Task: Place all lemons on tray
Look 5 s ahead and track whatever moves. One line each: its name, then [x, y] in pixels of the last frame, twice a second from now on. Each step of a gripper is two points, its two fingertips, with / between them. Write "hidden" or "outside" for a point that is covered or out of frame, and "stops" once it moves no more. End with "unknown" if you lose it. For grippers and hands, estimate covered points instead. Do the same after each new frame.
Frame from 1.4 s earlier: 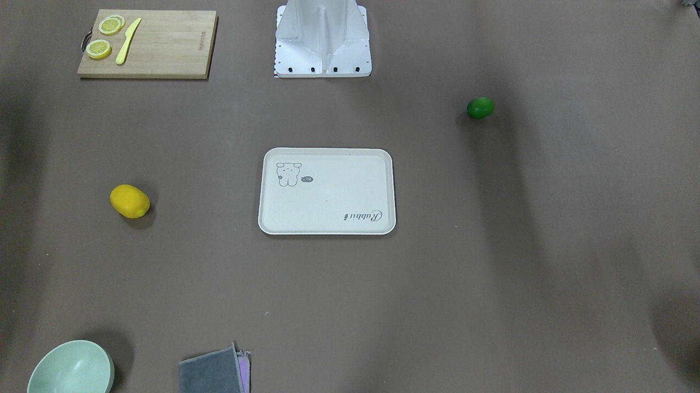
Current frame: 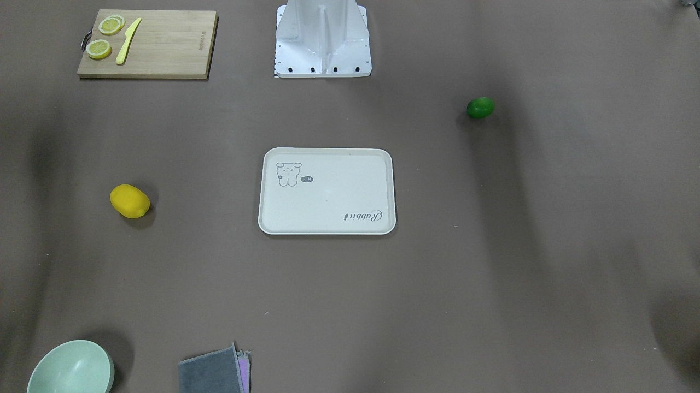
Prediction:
robot's left gripper: outside outside outside/[663, 175] [614, 190]/[573, 176] [545, 167]/[510, 145] [505, 137]/[477, 112] [510, 124]/[485, 99] [516, 125]/[493, 99] [500, 120]/[480, 93] [489, 120]/[471, 93] [487, 123]/[470, 96]
robot's right gripper: outside [35, 196]/outside [96, 194]/[52, 199] [125, 197]/[84, 212] [129, 196]/[93, 219] [136, 192]/[104, 218] [144, 190]/[115, 217] [143, 191]/[115, 219] [146, 190]/[118, 218] [146, 192]/[121, 219] [140, 198]/[120, 218]

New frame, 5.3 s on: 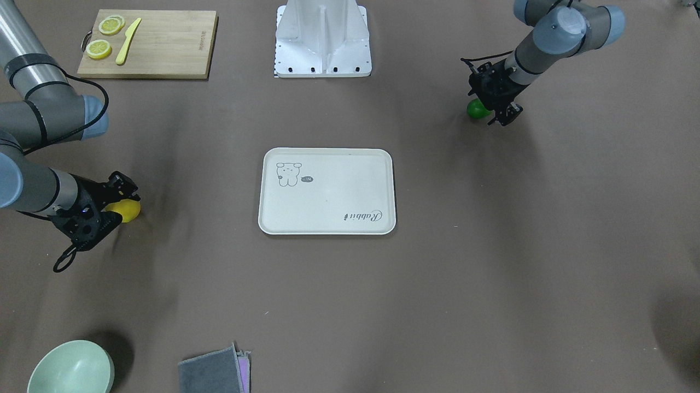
yellow lemon: [122, 207] [148, 206] [174, 205] [207, 198] [240, 192] [272, 186] [278, 188] [283, 191] stops
green lime: [480, 108] [482, 105] [481, 103] [451, 120] [420, 138] [390, 155] [378, 172] [366, 187] stops
robot's left gripper: [488, 124]/[470, 97] [485, 121]/[473, 102] [485, 112]/[475, 96] [467, 118]/[453, 104] [421, 136]/[403, 126] [397, 159]/[379, 151] [381, 177]/[362, 171] [376, 190]/[352, 182] [407, 197]/[370, 190] [509, 187]/[465, 188] [639, 185]/[590, 192]
robot's right gripper: [138, 199]/[117, 218] [157, 200]/[133, 210] [192, 205]/[167, 216] [233, 197]/[210, 212] [270, 186]/[249, 201] [287, 182]/[265, 194] [293, 180]/[271, 191] [295, 185]/[271, 199] [294, 189]/[262, 208] [256, 213]/[222, 229] [195, 205]/[162, 221]

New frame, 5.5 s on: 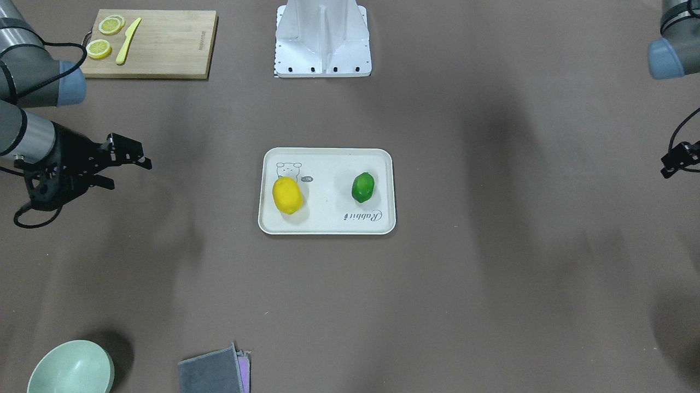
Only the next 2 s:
robot's left gripper: outside/[665, 176] outside outside outside outside
robot's right gripper: [148, 168]/[114, 186] [62, 181]/[20, 191] outside outside outside

